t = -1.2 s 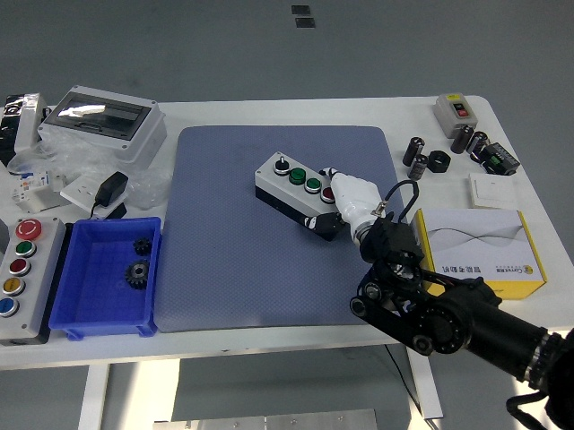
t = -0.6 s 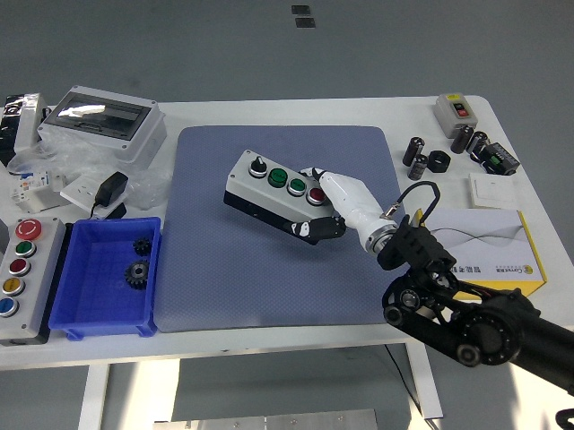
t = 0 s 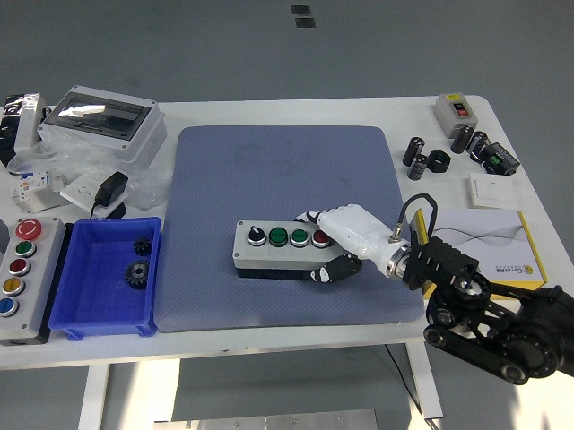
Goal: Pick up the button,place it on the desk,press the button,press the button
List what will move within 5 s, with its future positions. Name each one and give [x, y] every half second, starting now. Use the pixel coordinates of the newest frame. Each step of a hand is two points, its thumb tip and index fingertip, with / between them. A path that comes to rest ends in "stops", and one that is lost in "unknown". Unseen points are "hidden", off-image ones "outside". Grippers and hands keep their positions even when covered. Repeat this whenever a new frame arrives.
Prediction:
grey four-button control box: [291, 250] [293, 247] [298, 248] [297, 244] [299, 241] stops
white and black robot hand: [304, 275]/[296, 219] [307, 272]/[299, 216] [315, 271]/[298, 216] [314, 266]/[299, 212] [315, 262]/[302, 205] [314, 258]/[303, 199] [324, 243]/[317, 179] [343, 223]/[341, 149] [347, 253]/[335, 205] [330, 254]/[313, 232] [329, 248]/[314, 230]

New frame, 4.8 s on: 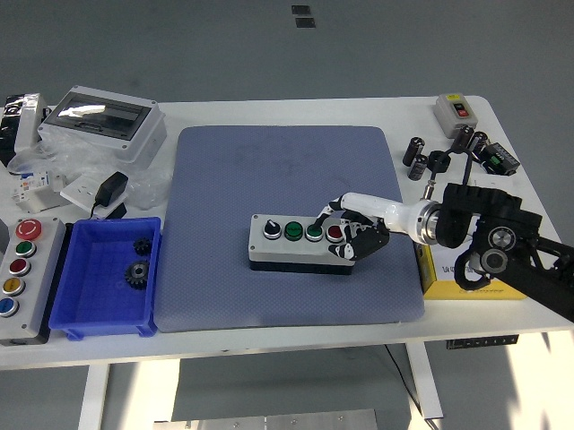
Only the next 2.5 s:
white and black robot hand: [329, 248]/[314, 229] [329, 248]/[315, 230] [327, 184]/[316, 154] [387, 120]/[404, 83] [468, 99]/[469, 81] [493, 99]/[476, 96]

